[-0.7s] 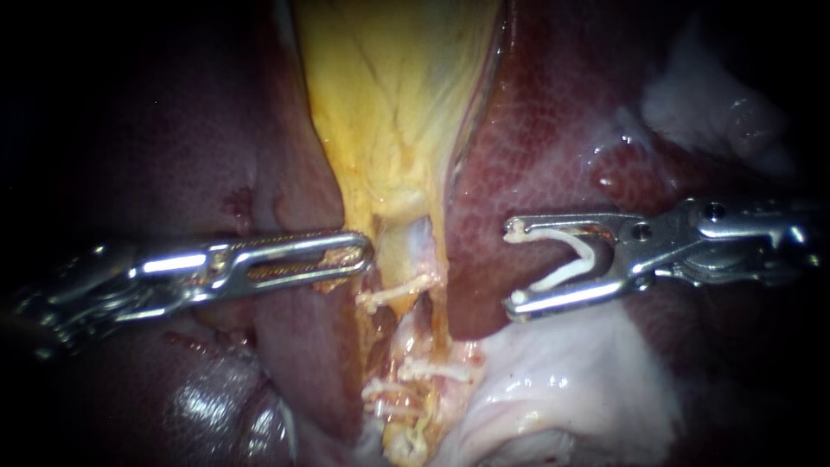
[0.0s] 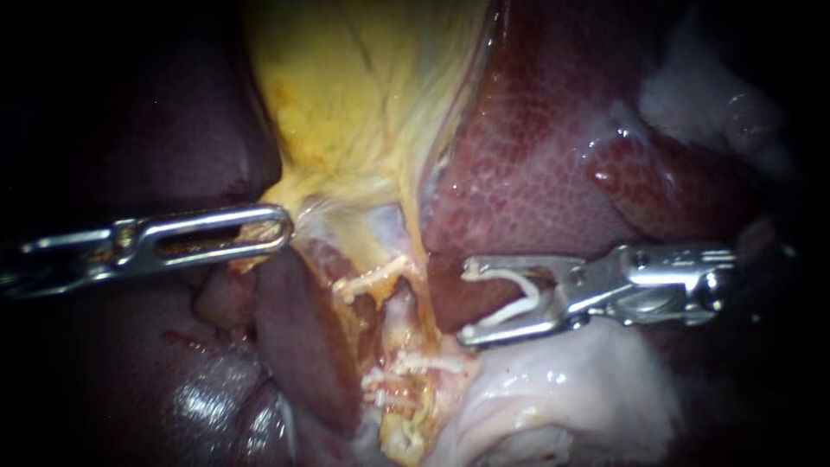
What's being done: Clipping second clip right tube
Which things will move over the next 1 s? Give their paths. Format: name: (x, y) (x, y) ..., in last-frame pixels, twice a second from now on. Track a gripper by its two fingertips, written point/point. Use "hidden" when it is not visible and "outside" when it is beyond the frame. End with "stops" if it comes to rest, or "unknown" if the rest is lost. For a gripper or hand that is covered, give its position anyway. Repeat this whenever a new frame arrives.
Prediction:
white surgical clip: (501, 300) (437, 330) (413, 349)
right gripper: (464, 267)/(459, 340) (408, 299)/(403, 363) (384, 334)/(379, 369)

